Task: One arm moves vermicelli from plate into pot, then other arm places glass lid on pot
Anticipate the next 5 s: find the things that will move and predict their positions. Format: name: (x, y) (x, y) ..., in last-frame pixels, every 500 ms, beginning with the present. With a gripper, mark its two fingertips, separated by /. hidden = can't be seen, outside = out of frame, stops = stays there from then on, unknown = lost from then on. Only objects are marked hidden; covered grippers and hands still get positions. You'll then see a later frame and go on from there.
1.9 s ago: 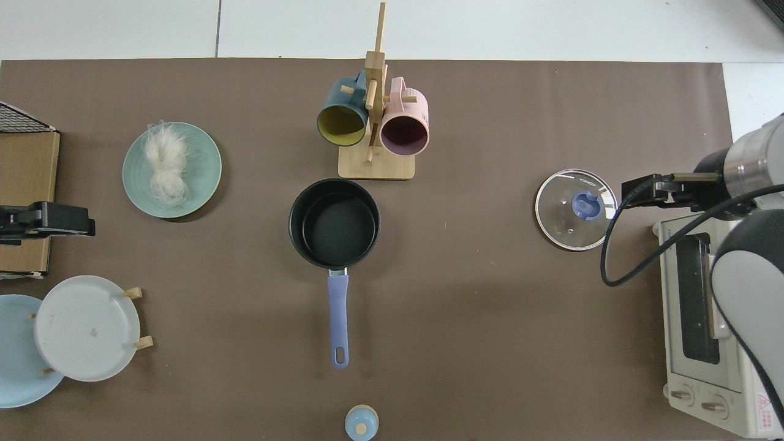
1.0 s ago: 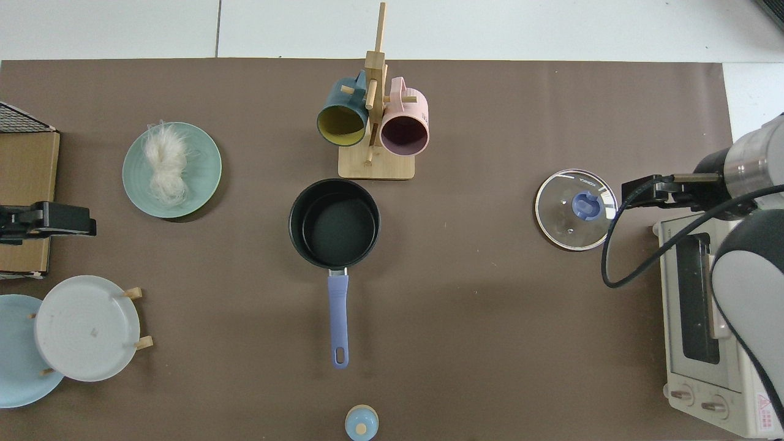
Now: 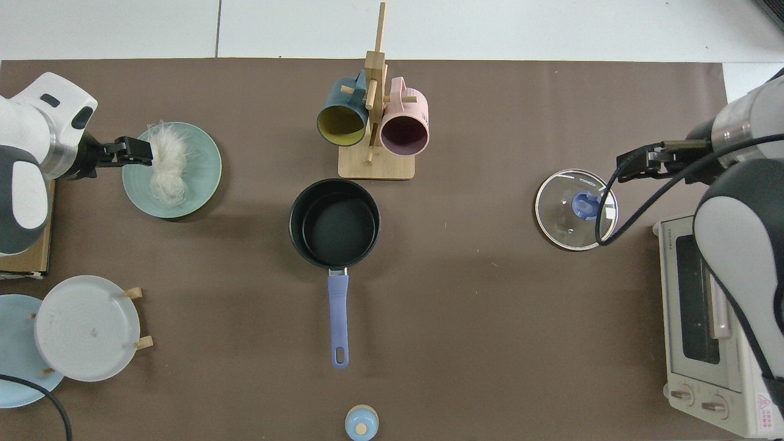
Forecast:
white vermicelli bundle: (167, 165) (167, 165) (167, 165) (165, 170) (176, 172) (202, 172) (304, 217) (330, 228) stops
glass lid with blue knob: (576, 209) (576, 209) (576, 209) (578, 213) (581, 216) (582, 216) (582, 216) (585, 200) (593, 185) (550, 182) (450, 203)
left gripper: (151, 147)/(151, 160) (169, 143)/(169, 158) (183, 139)/(183, 154) (183, 145)/(183, 159) (189, 145)/(190, 158) (211, 142)/(214, 155) (321, 186)/(320, 197) (348, 201)/(346, 214) (311, 175)/(309, 190) (233, 166)/(232, 186) (145, 189)/(147, 208)
right gripper: (616, 159)/(619, 179) (592, 128)/(595, 149) (559, 146)/(562, 166) (557, 173)/(560, 192) (571, 191)/(574, 210) (577, 198)/(580, 215) (580, 200)/(583, 217) (590, 189)/(592, 205) (599, 175)/(601, 192) (553, 172)/(555, 190) (448, 191)/(450, 209)

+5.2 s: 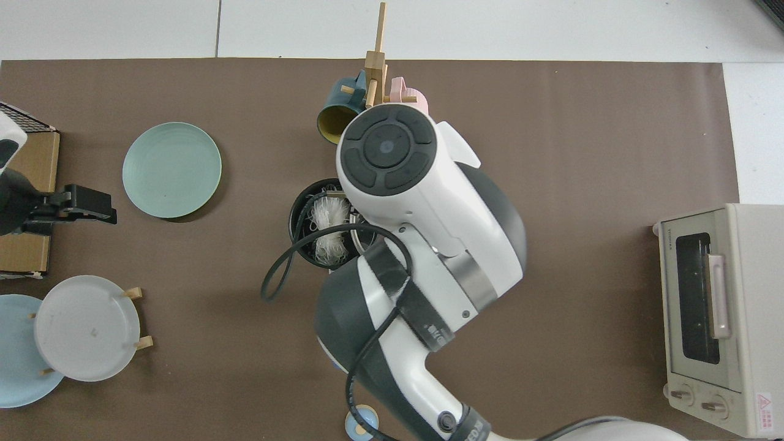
glass lid with blue knob: (402, 216) (354, 222) (342, 227) (341, 224) hidden hidden hidden hidden hidden hidden (333, 223)
right gripper: (398, 203)/(401, 222) (349, 210)/(353, 228) (339, 215)/(342, 231) (336, 212)/(340, 228) (334, 212)/(338, 228) (331, 211)/(333, 228) (331, 210)/(333, 228) (330, 206)/(333, 232) (329, 205)/(332, 232) (328, 196)/(332, 224) (352, 180)/(355, 208)

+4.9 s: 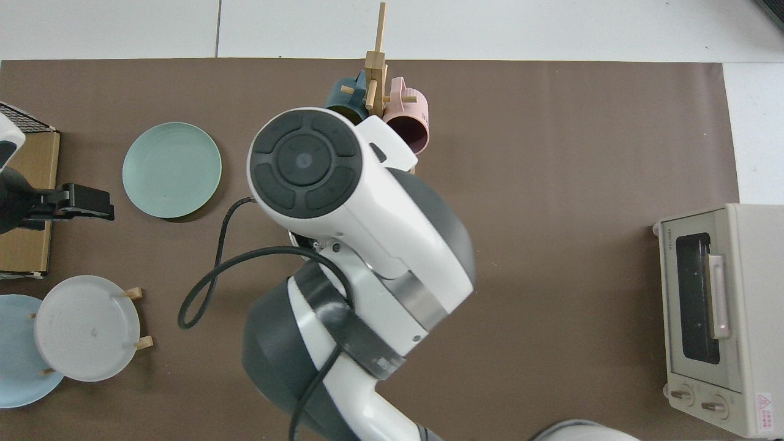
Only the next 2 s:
right gripper: (328, 184)/(332, 213) (477, 160)/(477, 185) (621, 185)/(622, 207) (611, 215)/(612, 235) (610, 218)/(611, 238)

